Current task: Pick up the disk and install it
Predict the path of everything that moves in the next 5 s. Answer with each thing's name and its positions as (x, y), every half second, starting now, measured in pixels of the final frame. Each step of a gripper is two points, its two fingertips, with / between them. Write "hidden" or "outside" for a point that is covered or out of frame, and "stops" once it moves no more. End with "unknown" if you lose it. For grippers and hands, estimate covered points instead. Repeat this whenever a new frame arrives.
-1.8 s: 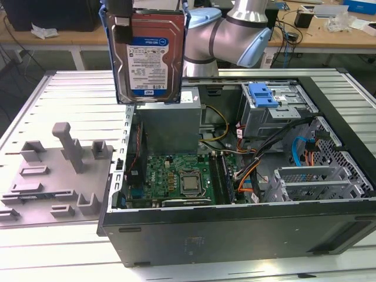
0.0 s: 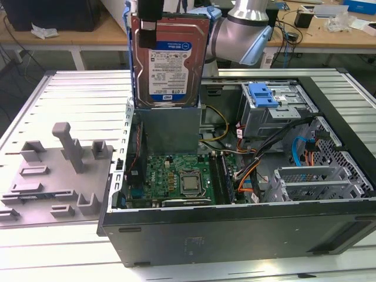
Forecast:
hard disk in blue caddy: (168, 62) (176, 64) (183, 66) (189, 68) (197, 71) (200, 72) (200, 72) (200, 72) (200, 72) (202, 72) (204, 72)
gripper: (150, 41)/(151, 50) (157, 43)/(159, 52) (163, 44)/(166, 54) (170, 46)/(174, 56) (177, 48)/(181, 58) (179, 49)/(184, 59) (179, 49)/(184, 59) (179, 49)/(184, 59) (179, 49)/(184, 59) (180, 49)/(185, 59) (183, 50)/(188, 60)

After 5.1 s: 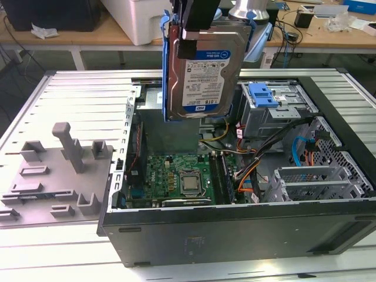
hard disk in blue caddy: (204, 72) (208, 74) (212, 75) (215, 75) (215, 76) (219, 77) (226, 79) (233, 81) (240, 83) (246, 84) (256, 87)
gripper: (183, 50)/(188, 60) (185, 52)/(190, 62) (190, 53)/(195, 63) (192, 53)/(196, 63) (192, 53)/(195, 64) (193, 54)/(195, 64) (198, 54)/(200, 65) (212, 58)/(215, 69) (218, 60)/(221, 71) (225, 61)/(228, 73) (234, 63)/(239, 75)

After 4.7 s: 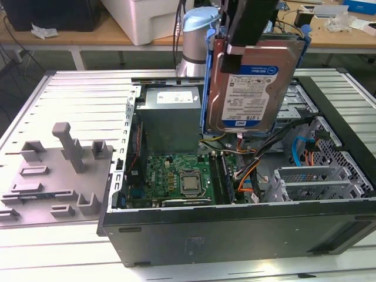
hard disk in blue caddy: (249, 85) (261, 88) (274, 92) (288, 95) (300, 99) (314, 104) (328, 108) (340, 110) (344, 111) (346, 111) (347, 112)
gripper: (228, 62)/(232, 73) (240, 64)/(244, 76) (252, 67)/(257, 78) (268, 70)/(274, 82) (282, 73)/(289, 86) (295, 76)/(304, 89) (310, 80)/(319, 93) (323, 82)/(333, 95) (329, 83)/(340, 97) stops

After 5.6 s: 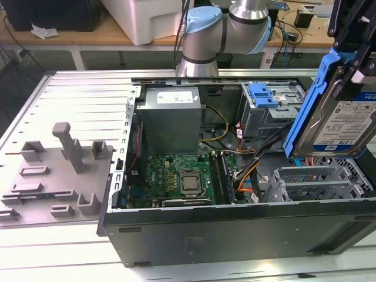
hard disk in blue caddy: (347, 112) (348, 112) (347, 114) (346, 115) (345, 117) (344, 119) (343, 121) (342, 123) (341, 125) stops
gripper: (330, 83)/(340, 97) (330, 84)/(340, 97) (329, 86)/(340, 99) (328, 88)/(339, 102) (327, 91)/(338, 104) (327, 92)/(337, 106) (325, 95)/(336, 109) (324, 98)/(335, 111) (323, 100)/(333, 114) stops

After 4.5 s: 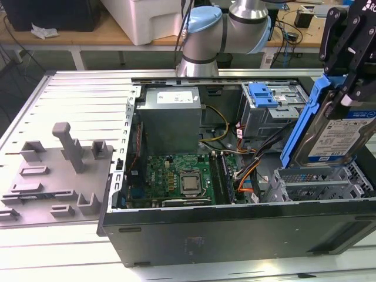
hard disk in blue caddy: (340, 126) (340, 128) (340, 129) (340, 130) (340, 131) (340, 132) (339, 133) (339, 135) stops
gripper: (322, 102)/(332, 115) (322, 102)/(332, 116) (322, 104)/(332, 117) (323, 105)/(333, 118) (323, 106)/(333, 120) (322, 107)/(333, 121) (322, 108)/(332, 122) (321, 110)/(332, 124) (321, 111)/(331, 125) stops

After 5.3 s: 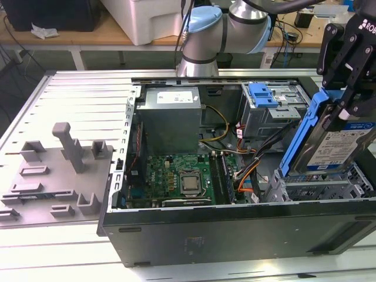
hard disk in blue caddy: (338, 137) (337, 138) (336, 139) (336, 139) (336, 140) (335, 141) (335, 141) (335, 142) stops
gripper: (321, 113)/(331, 127) (321, 114)/(331, 127) (320, 114)/(330, 128) (320, 115)/(330, 129) (320, 115)/(329, 129) (319, 116)/(329, 130) (319, 117)/(329, 130) (319, 117)/(328, 131) stops

